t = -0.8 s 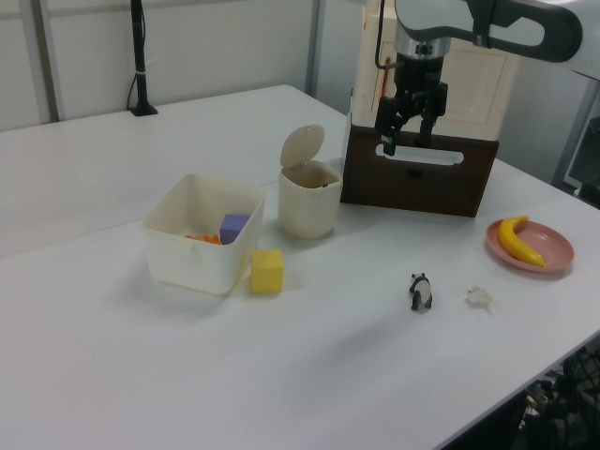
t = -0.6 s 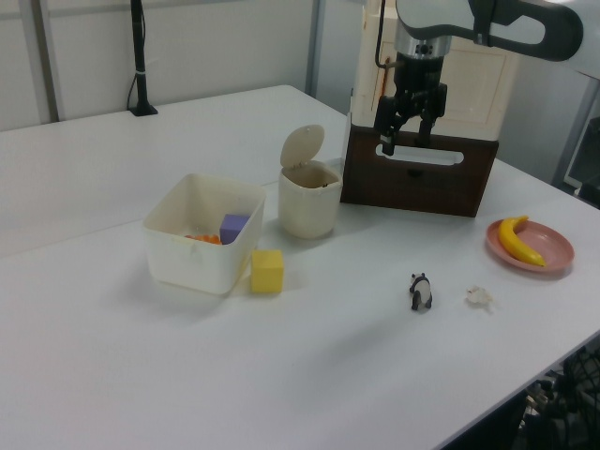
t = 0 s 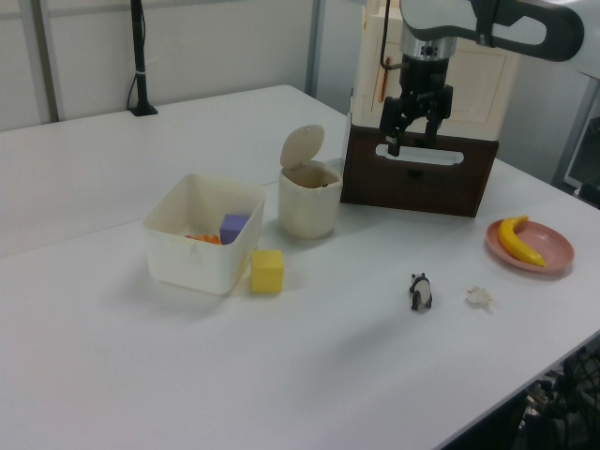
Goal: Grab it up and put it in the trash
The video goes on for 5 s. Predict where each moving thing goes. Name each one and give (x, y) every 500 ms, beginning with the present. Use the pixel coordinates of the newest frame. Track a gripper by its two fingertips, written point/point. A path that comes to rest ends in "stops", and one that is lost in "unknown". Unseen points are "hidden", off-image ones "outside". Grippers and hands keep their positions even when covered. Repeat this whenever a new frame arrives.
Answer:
crumpled white paper: (479, 297) (479, 297) (479, 297) (479, 297) (479, 297) (483, 296) (463, 257) (418, 204) (358, 175) (322, 170) hidden
gripper: (428, 144)/(395, 155) (456, 142)/(427, 153) (484, 170)/(457, 180) (495, 235)/(468, 245) (481, 288)/(456, 299) (486, 294)/(475, 301) (472, 263)/(466, 266) (422, 200)/(416, 203) (356, 169)/(349, 172) (326, 147)/(313, 150) (325, 148)/(294, 157)

